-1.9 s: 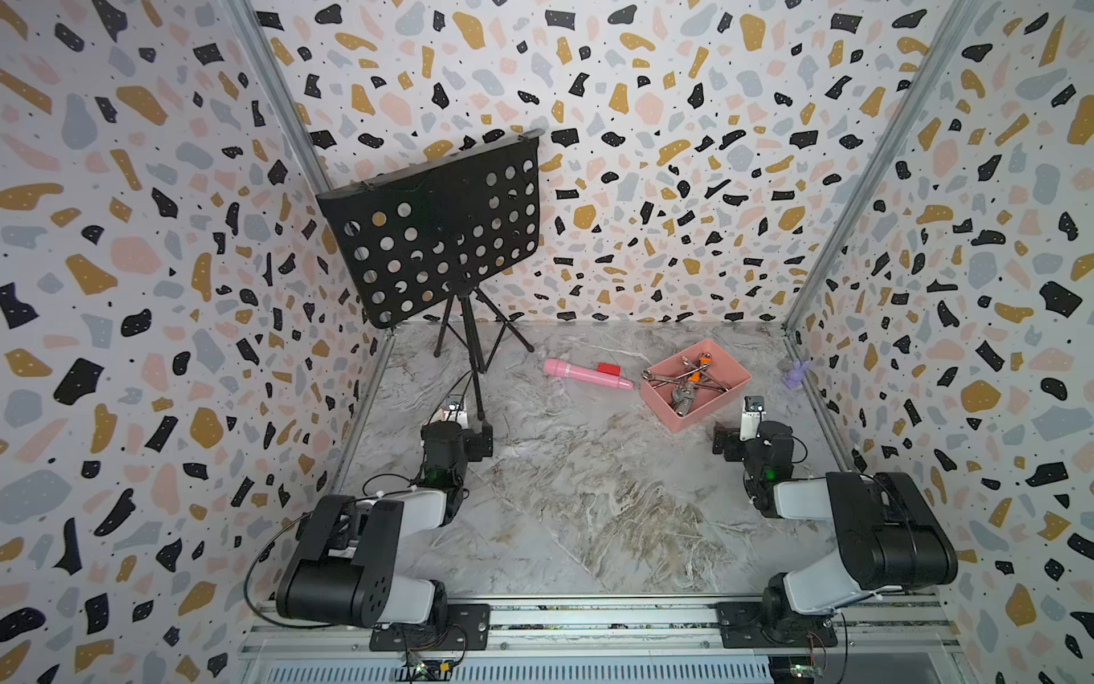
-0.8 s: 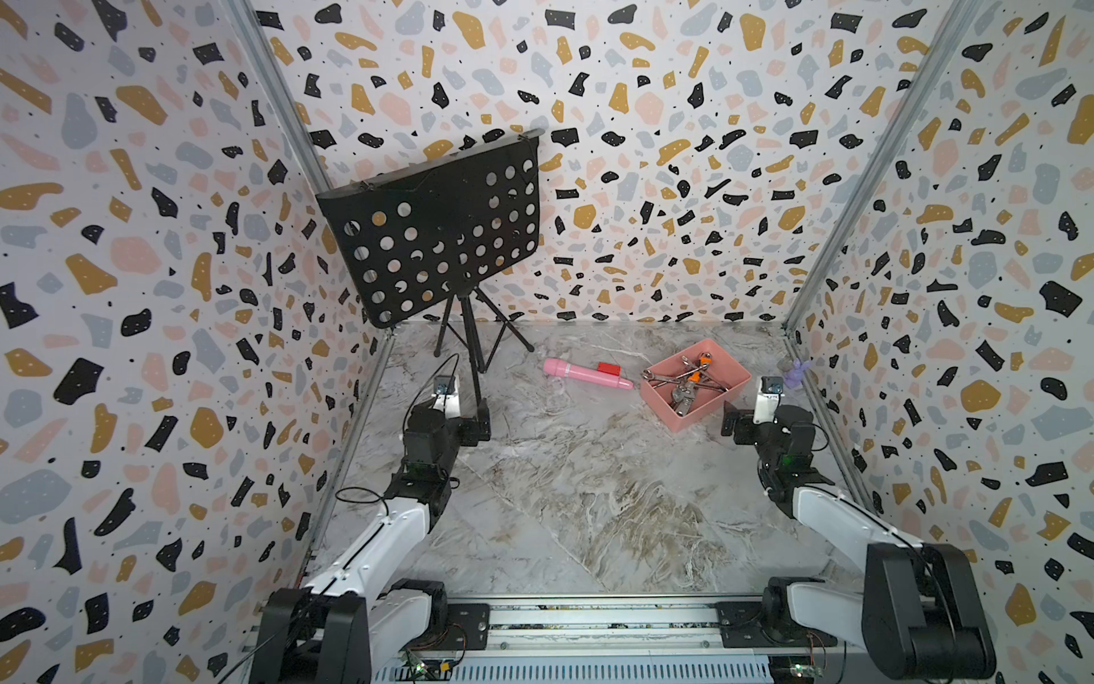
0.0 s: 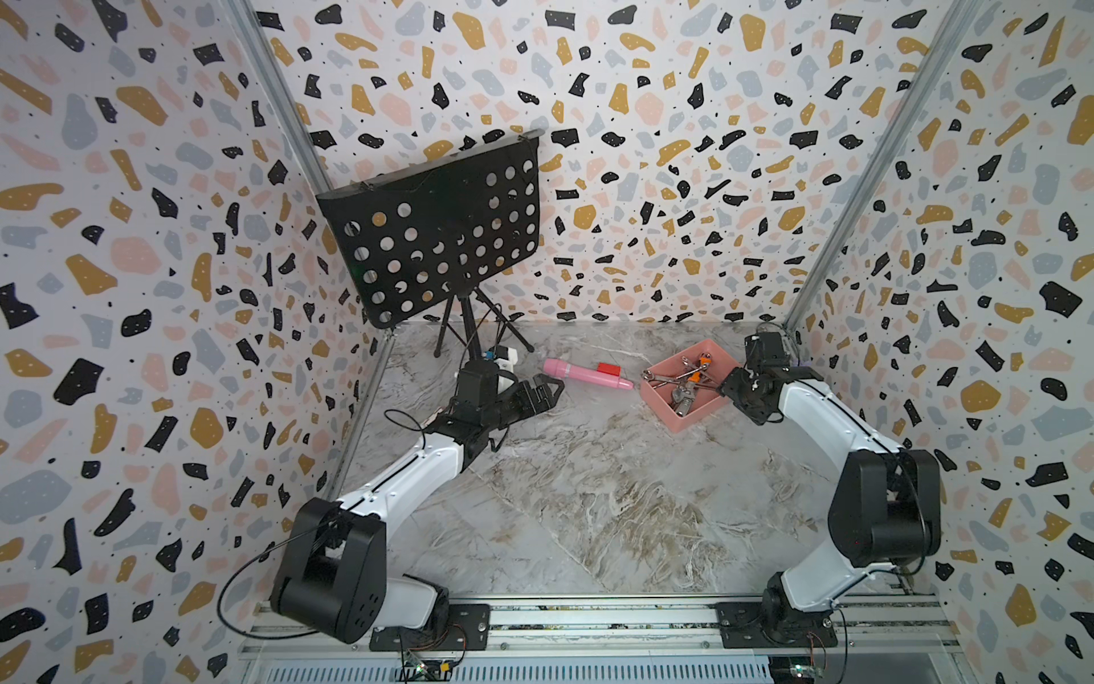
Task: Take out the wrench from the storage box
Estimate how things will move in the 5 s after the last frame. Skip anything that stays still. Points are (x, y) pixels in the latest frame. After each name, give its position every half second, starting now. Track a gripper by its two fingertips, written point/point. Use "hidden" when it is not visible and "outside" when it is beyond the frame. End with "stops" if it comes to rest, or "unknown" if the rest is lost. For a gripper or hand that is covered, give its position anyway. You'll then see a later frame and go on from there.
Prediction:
pink storage box: (694, 385) (694, 385) (694, 385) (681, 409) (658, 435) (633, 447) (621, 448) stops
long steel wrench: (679, 376) (679, 376) (679, 376) (668, 403) (644, 434) (619, 448) (607, 451) stops
medium steel wrench: (697, 383) (697, 383) (697, 383) (686, 404) (662, 426) (635, 434) (622, 434) stops
dark steel wrench: (687, 388) (687, 388) (687, 388) (678, 415) (657, 442) (634, 453) (622, 455) stops
orange-handled adjustable wrench: (692, 381) (692, 381) (692, 381) (682, 403) (656, 427) (628, 438) (615, 439) stops
robot's left gripper: (533, 398)/(562, 385) (556, 403)/(585, 390) (560, 400)/(590, 387) (558, 405)/(590, 395) (547, 412)/(583, 408) (531, 420)/(570, 419) (541, 429)/(579, 433) (575, 432)/(608, 444) (591, 421)/(616, 441) (591, 440)/(614, 451) (600, 445)/(619, 452)
robot's right gripper: (725, 389)/(750, 409) (714, 392)/(728, 405) (714, 398)/(717, 401) (712, 412)/(715, 414) (694, 444)/(697, 445) (657, 447)/(659, 448) (645, 432)/(659, 434) (669, 409)/(694, 411) (693, 420)/(722, 424) (694, 423)/(728, 428) (699, 419)/(738, 426)

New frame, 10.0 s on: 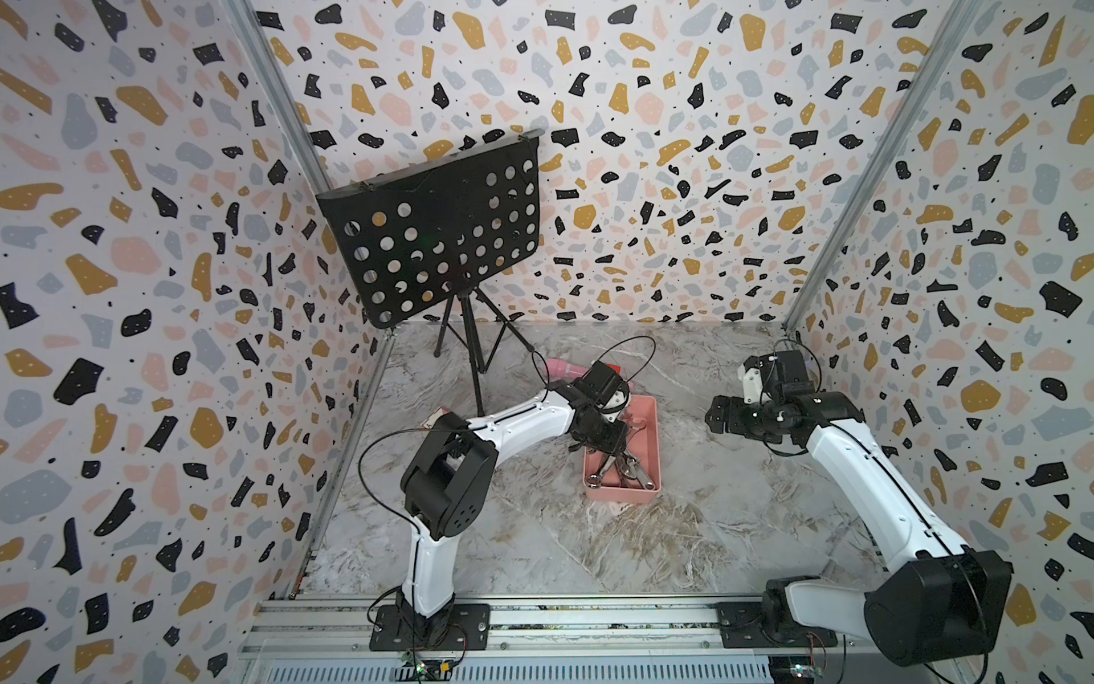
long steel wrench: (607, 451) (607, 451) (607, 451) (607, 451) (607, 451) (603, 448) (602, 446) (602, 446) (602, 446) (600, 441) (582, 436)
robot's left gripper: (610, 444)/(625, 450) (609, 443)/(625, 449) (615, 452)/(627, 456) (605, 443)/(621, 451) (605, 437)/(623, 446) (593, 431)/(612, 439) (598, 434)/(611, 438) (604, 437)/(611, 439) (606, 435)/(609, 436) (606, 427)/(608, 428) (594, 403)/(596, 404)

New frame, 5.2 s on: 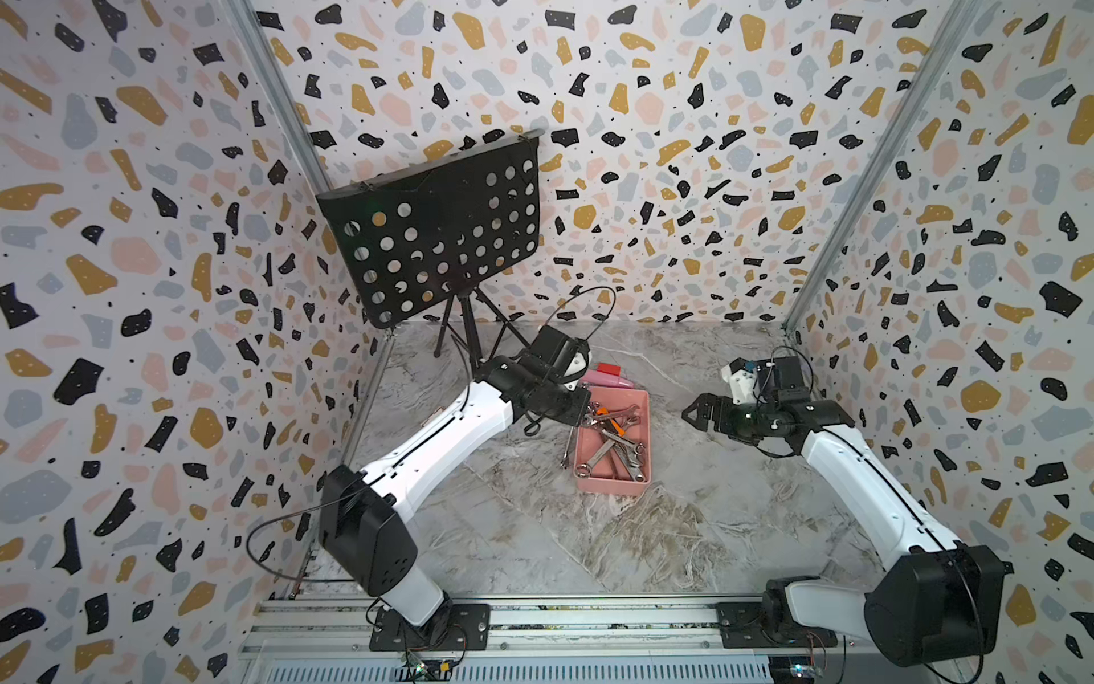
long steel wrench: (573, 434) (542, 469) stops
medium steel wrench: (615, 424) (615, 424) (615, 424) (615, 424) (615, 424) (615, 424) (615, 424) (615, 424) (615, 423) (611, 416) (588, 422)
robot's left gripper: (577, 408)/(578, 408) (547, 452)/(549, 452) (555, 451)/(557, 451) (553, 452)/(558, 451) (538, 446)/(551, 447) (577, 396)/(594, 406) (599, 407)/(613, 420) (600, 417)/(610, 426) (601, 424)/(607, 430) (605, 430)/(607, 431) (606, 408)/(608, 409)
robot's right gripper: (681, 415)/(716, 426) (650, 423)/(683, 430) (651, 424)/(685, 431) (651, 424)/(685, 432) (654, 428)/(689, 435) (666, 426)/(704, 431) (681, 426)/(720, 431) stops

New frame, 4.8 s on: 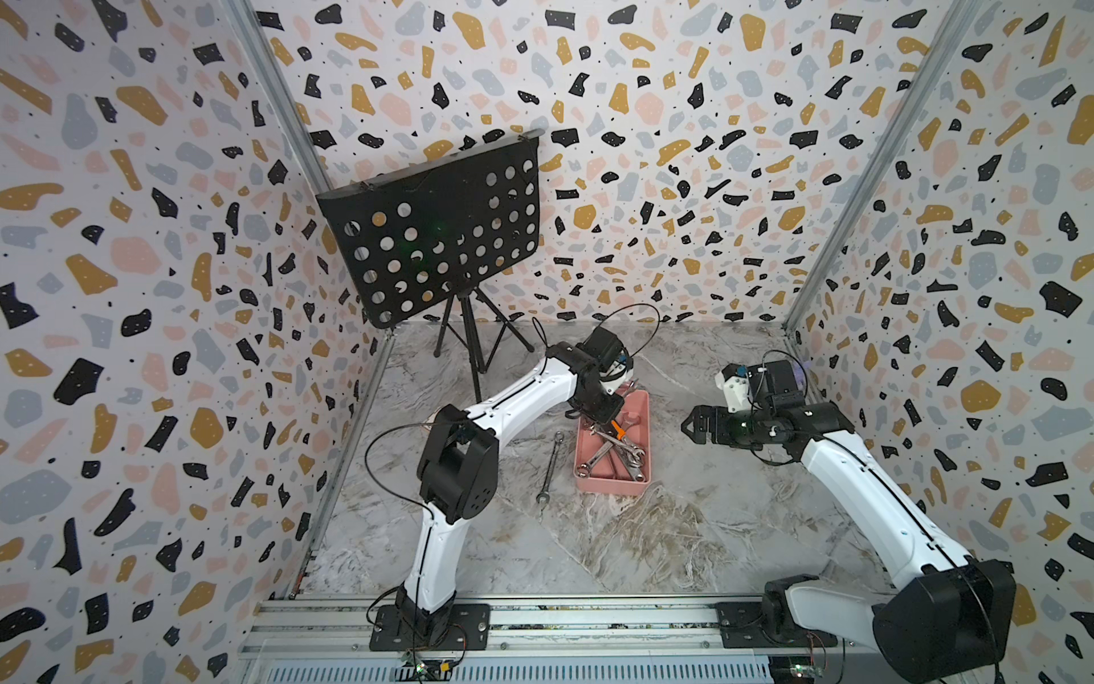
medium steel wrench: (607, 409) (559, 443) (534, 462) stops
robot's left gripper: (609, 418)/(612, 419) (570, 434)/(572, 435) (532, 468)/(535, 468) (531, 473)/(533, 473) (528, 473)/(536, 473) (517, 471)/(532, 471) (572, 425)/(594, 434) (587, 425)/(611, 429) (589, 436)/(610, 430) (598, 441)/(613, 432) (601, 440)/(609, 435)

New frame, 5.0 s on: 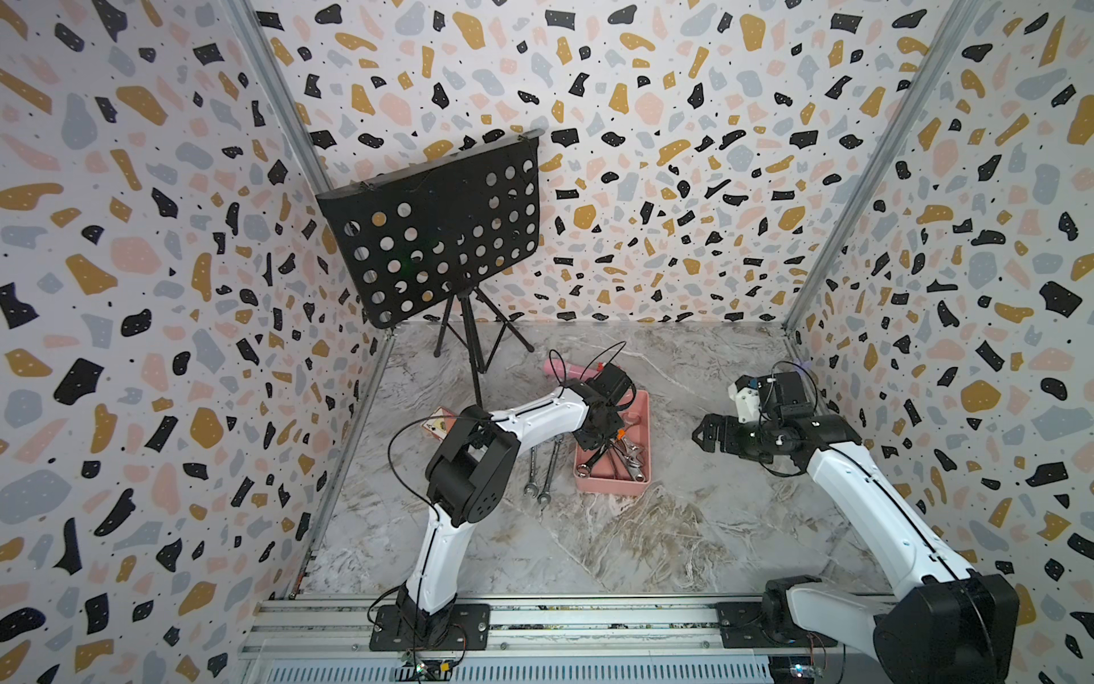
dark steel wrench: (612, 441) (611, 441) (603, 429) (545, 442) (516, 463) (509, 474) (514, 472) (516, 471) (510, 473) stops
robot's left gripper: (601, 440)/(608, 435) (603, 438)/(605, 436) (605, 411)/(608, 410) (556, 409)/(559, 409) (516, 457)/(518, 457) (516, 460)/(519, 460) (519, 453)/(526, 452) (518, 453)/(528, 452) (503, 462)/(515, 462) (497, 458)/(513, 460) (554, 423)/(575, 430)

